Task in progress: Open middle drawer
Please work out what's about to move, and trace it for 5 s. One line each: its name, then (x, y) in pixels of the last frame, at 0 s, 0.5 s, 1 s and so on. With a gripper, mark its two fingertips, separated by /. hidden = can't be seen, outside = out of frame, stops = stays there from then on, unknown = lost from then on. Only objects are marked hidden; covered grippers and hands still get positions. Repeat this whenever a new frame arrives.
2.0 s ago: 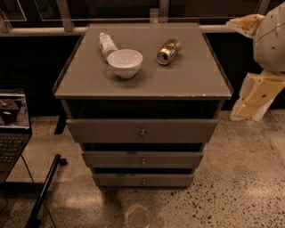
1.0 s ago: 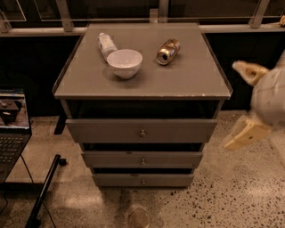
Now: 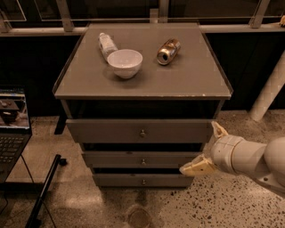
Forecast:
robot gripper: (212, 122)/(180, 170) (209, 131)/(180, 166) (199, 139)/(183, 157) (193, 145)/(190, 150) (192, 147)/(191, 150) (195, 150)/(194, 153) (197, 153)/(195, 156) (193, 157)/(192, 160) (189, 157)/(188, 159) (185, 156)/(184, 159) (183, 155)/(182, 157)

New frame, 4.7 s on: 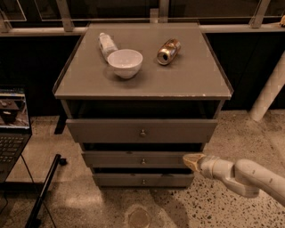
gray drawer with metal knob: (142, 156) (142, 156) (142, 156) (142, 156) (142, 156) (142, 156) (142, 157) (142, 158) (142, 158) (142, 160) (142, 163)
robot gripper: (184, 156)/(183, 159) (183, 154)/(182, 157) (182, 152)/(181, 155) (181, 150)/(180, 152) (180, 147)/(179, 150) (179, 146)/(178, 149) (178, 146)/(178, 149) (178, 147)/(178, 150) (179, 148)/(178, 151) (179, 150)/(179, 153) (180, 154)/(180, 157)

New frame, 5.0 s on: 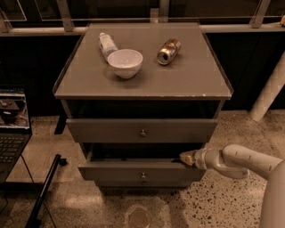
gray drawer with metal knob: (142, 163) (142, 164) (142, 166) (142, 168) (142, 171) (142, 172) (142, 172) (142, 173) (142, 174) (142, 176) (142, 177)
robot gripper: (180, 154)/(180, 157) (181, 158)/(181, 161) (182, 161)/(182, 164) (183, 166)/(183, 169) (186, 171)/(186, 174) (188, 174)/(187, 177) (189, 175)/(188, 178) (189, 176)/(189, 179) (189, 178)/(189, 181) (190, 182)/(190, 185) (192, 181)/(192, 184)

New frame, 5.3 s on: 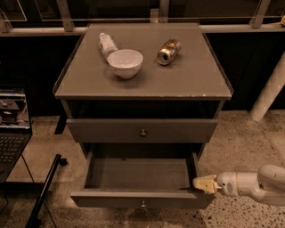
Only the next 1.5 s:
robot gripper: (194, 180)/(194, 183) (194, 172)/(194, 176) (194, 170)/(194, 173) (194, 170)/(194, 173)

